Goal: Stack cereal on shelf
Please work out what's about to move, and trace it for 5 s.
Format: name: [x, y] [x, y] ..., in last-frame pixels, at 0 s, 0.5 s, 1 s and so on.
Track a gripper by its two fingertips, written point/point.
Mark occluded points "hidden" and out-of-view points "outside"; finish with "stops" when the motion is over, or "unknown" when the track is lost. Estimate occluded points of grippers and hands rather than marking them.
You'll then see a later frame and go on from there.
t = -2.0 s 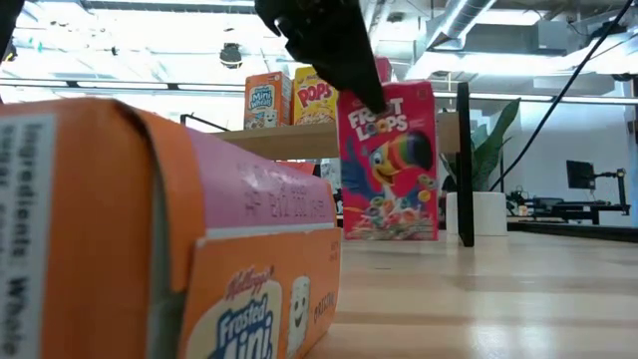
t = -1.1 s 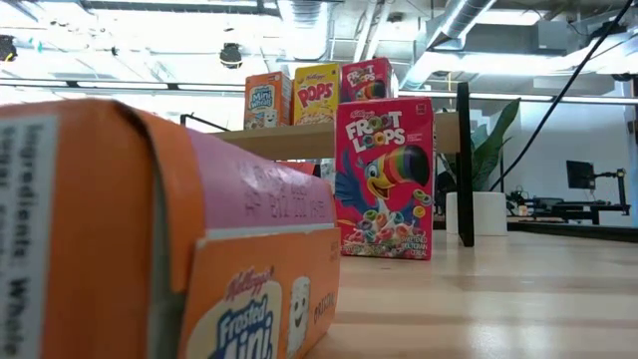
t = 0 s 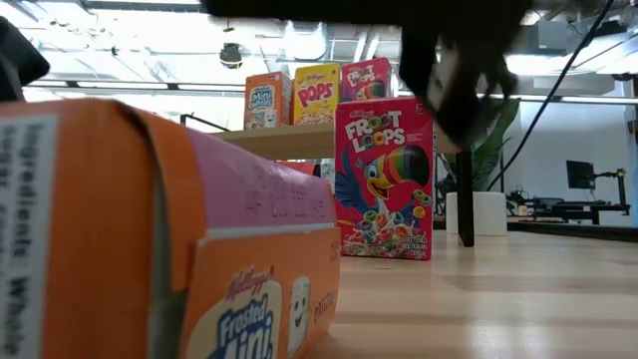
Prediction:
orange Mini Wheats cereal box: [155, 241] [201, 249] [231, 254] [202, 249] [149, 217] [88, 148] stops
robot's left gripper: [29, 116]/outside [69, 92]/outside [167, 80]/[132, 19] [137, 154]/[135, 153] [73, 204]/[73, 204] [83, 213]/[83, 213] outside [16, 78]/outside [43, 58]/outside [29, 81]/[6, 3] [33, 93]/[15, 24]
robot's right gripper: outside [321, 186]/[322, 187] [373, 23]/[375, 28] outside outside/[439, 16] outside/[359, 24] outside outside outside outside outside

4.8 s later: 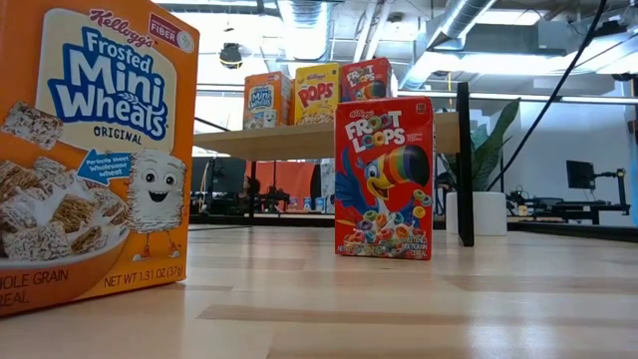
robot's left gripper: [28, 92]/[7, 21] [36, 95]/[19, 29] [36, 97]/[21, 33] [39, 97]/[25, 33] [51, 95]/[40, 33] [50, 95]/[40, 33] [50, 95]/[40, 33] [48, 95]/[37, 31] [53, 93]/[43, 31] [59, 92]/[51, 31] [65, 91]/[59, 31]
robot's right gripper: outside outside outside outside/[105, 12] outside/[104, 38] [146, 8]/[117, 52] [149, 11]/[120, 52] outside/[142, 29] outside outside/[117, 7] outside/[136, 27]

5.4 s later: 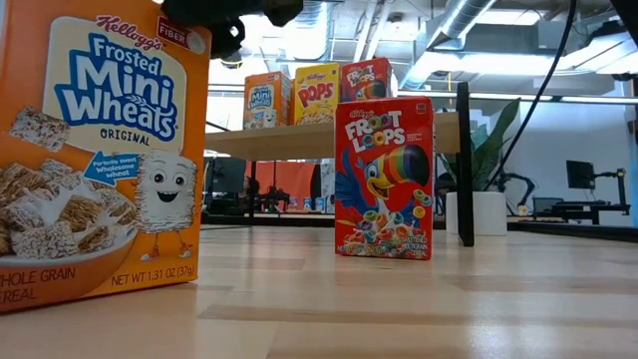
orange Mini Wheats cereal box: [91, 149] [91, 149] [96, 143] [185, 73] [240, 46] [242, 80] [249, 91] stops
robot's left gripper: [65, 91]/[60, 30] [66, 91]/[61, 30] [65, 91]/[60, 30] [63, 91]/[59, 30] [75, 95]/[74, 42] [75, 99]/[72, 52] [74, 102]/[71, 56] [75, 102]/[71, 57] [75, 102]/[72, 57] [76, 102]/[73, 58] [86, 100]/[85, 59]
robot's right gripper: [173, 5]/[140, 60] [163, 9]/[137, 52] [160, 20]/[144, 49] outside [263, 4]/[272, 15] [253, 55]/[266, 60] [261, 62]/[274, 67] [260, 62]/[275, 68] [258, 63]/[277, 70] [266, 50]/[284, 56] [257, 3]/[267, 9]

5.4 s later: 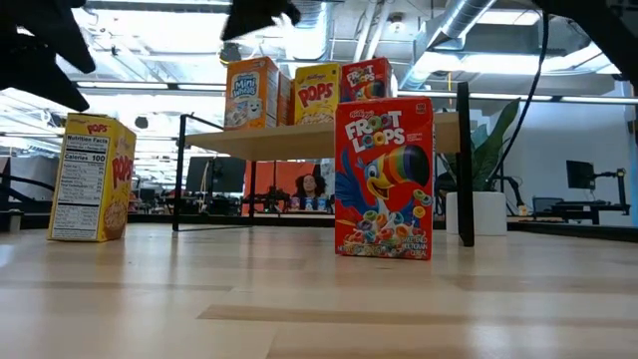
robot's left gripper: [91, 99]/[93, 58] [155, 50]/[159, 38] [181, 3]/[181, 3] [210, 37]/[210, 37] [231, 73]/[231, 73] [236, 91]/[236, 91] [234, 96]/[234, 96] [250, 75]/[250, 75] [266, 91]/[266, 91] stops
robot's right gripper: [228, 42]/[231, 42] outside outside outside outside outside outside outside stops

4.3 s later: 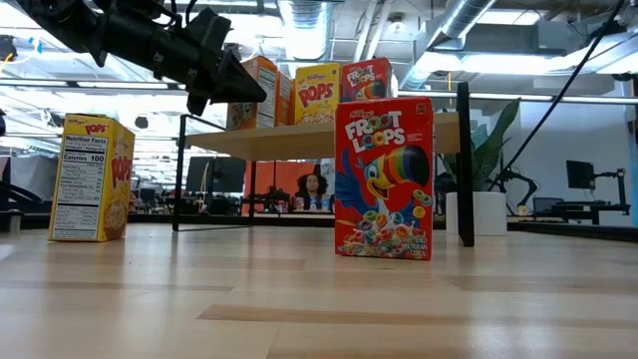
robot's left gripper: [265, 92]/[265, 92] [263, 97]/[263, 97] [229, 57]/[229, 57] [208, 76]/[208, 76] [222, 82]/[222, 82] [225, 85]/[225, 85] [216, 60]/[216, 60] [228, 70]/[228, 70] [226, 77]/[226, 77] [225, 73]/[225, 73] outside

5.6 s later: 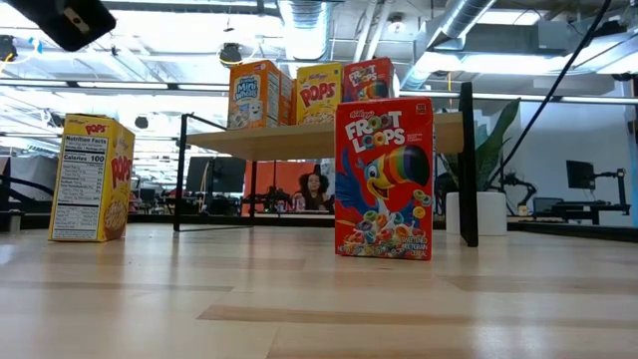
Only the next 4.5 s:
yellow Pops cereal box: [92, 177] [92, 177] [92, 177] [92, 177] [92, 177] [104, 177] [129, 175] [159, 172] [173, 171] [188, 174]
robot's left gripper: [57, 2]/outside [125, 61]/[122, 44] [144, 63]/[145, 43] [106, 81]/[109, 78] [103, 143]/[103, 143] [116, 180]/[116, 180] [143, 196]/[143, 196] [167, 215]/[167, 215] [176, 187]/[176, 187] [168, 188]/[180, 161]
robot's right gripper: outside outside outside outside outside outside outside outside outside/[180, 15] [201, 2]/[181, 20]

